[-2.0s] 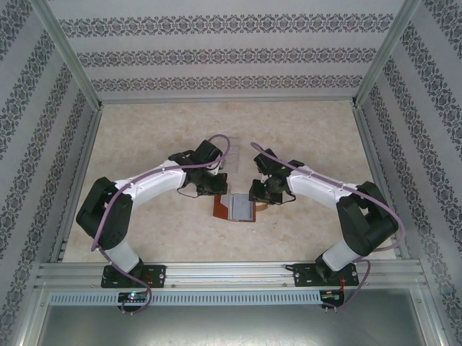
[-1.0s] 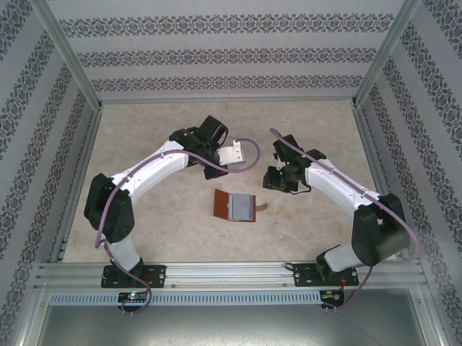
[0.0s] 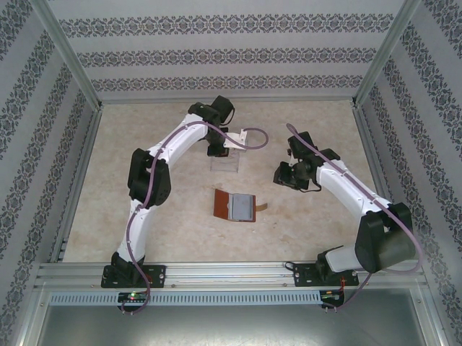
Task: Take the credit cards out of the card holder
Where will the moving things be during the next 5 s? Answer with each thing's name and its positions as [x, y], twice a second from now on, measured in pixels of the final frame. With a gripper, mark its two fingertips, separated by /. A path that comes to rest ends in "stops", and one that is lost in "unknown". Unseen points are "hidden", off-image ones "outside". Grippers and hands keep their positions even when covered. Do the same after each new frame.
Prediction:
clear acrylic card stand: [226, 155] [226, 156] [224, 160] [223, 165] stops
pale pink credit card: [224, 157] [223, 161] [221, 166] [222, 172] stops
robot's left gripper: [229, 155]/[229, 155] [225, 160]/[225, 160] [224, 165]/[224, 166] [224, 175]/[223, 175] [225, 170]/[225, 172] [224, 170]/[224, 170] [225, 172]/[225, 172] [225, 174]/[225, 174] [224, 173]/[224, 173] [224, 167]/[223, 169] [225, 165]/[224, 168]

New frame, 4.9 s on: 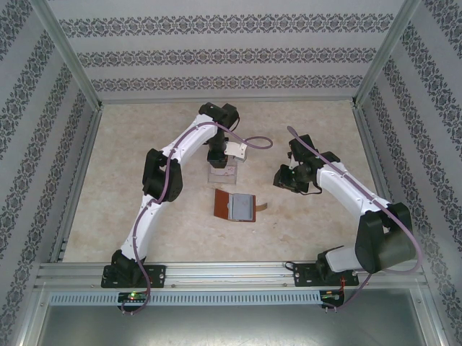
robot's left gripper: [224, 165]/[224, 168] [225, 167]/[225, 167] [225, 168]/[225, 170] [225, 162]/[225, 165] [225, 154]/[227, 157] [224, 157]/[227, 158] [230, 167]/[233, 167] [246, 185]/[248, 184] [253, 201]/[254, 200] [250, 205]/[254, 204] [247, 208]/[253, 206]
robot's right gripper: [277, 185]/[284, 188] [277, 185]/[283, 188] [277, 185]/[284, 188] [276, 186]/[283, 188] [261, 187]/[268, 189] [252, 196]/[259, 197] [255, 202]/[261, 203] [261, 208]/[265, 208] stops

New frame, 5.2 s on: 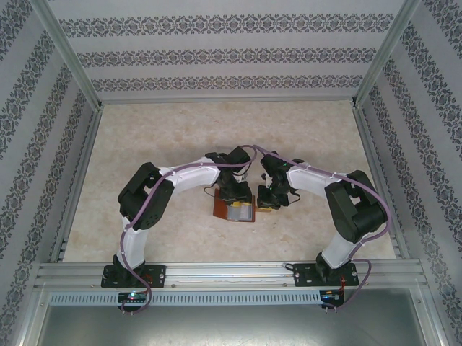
robot's left gripper: [244, 207]/[251, 206] [235, 205]/[244, 205] [229, 204]/[239, 205] [233, 205]/[234, 205] [228, 204]/[231, 204] [218, 207]/[223, 208] [213, 209]/[218, 210] [222, 198]/[227, 198] [232, 203]/[237, 203] [234, 206]/[238, 205] [233, 209]/[237, 208]
robot's right gripper: [261, 209]/[265, 210] [260, 209]/[265, 210] [260, 209]/[265, 210] [260, 209]/[265, 210] [260, 209]/[265, 210] [260, 209]/[265, 210] [260, 209]/[265, 209] [258, 205]/[263, 206] [249, 205]/[257, 207] stops

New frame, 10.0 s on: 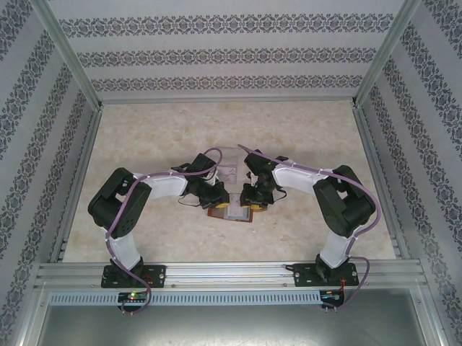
pale pink credit card: [235, 205] [230, 204] [226, 204] [224, 204] [224, 205] [223, 197] [219, 187] [219, 177] [219, 171] [222, 167] [222, 169]
robot's left gripper: [231, 205]/[232, 204] [223, 203]/[224, 203] [218, 204]/[219, 204] [222, 202]/[225, 201] [225, 201]/[226, 201] [225, 197]/[225, 197] [224, 182]/[224, 182] [225, 176]/[225, 176] [223, 169]/[223, 169] stops
robot's right gripper: [244, 208]/[252, 209] [244, 208]/[252, 209] [245, 208]/[252, 209] [245, 208]/[252, 209] [245, 208]/[252, 209] [250, 206]/[257, 207] [255, 201]/[263, 202] [257, 199]/[265, 200] [259, 199]/[267, 200] [262, 198]/[270, 199] [264, 197]/[272, 199]

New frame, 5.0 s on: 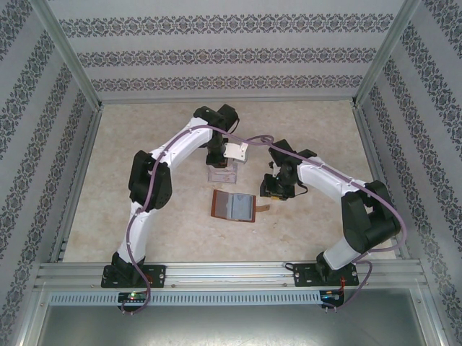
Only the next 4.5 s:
robot's left gripper: [225, 167]/[225, 167] [225, 170]/[225, 171] [227, 165]/[227, 170] [226, 154]/[227, 157] [219, 156]/[221, 158] [218, 154]/[219, 154] [222, 152]/[223, 152] [226, 172]/[229, 172] [245, 195]/[245, 195] [252, 207]/[252, 207]
robot's right gripper: [264, 197]/[272, 199] [265, 198]/[273, 200] [265, 198]/[273, 200] [263, 196]/[271, 198] [255, 203]/[263, 205] [257, 209]/[265, 211] stops

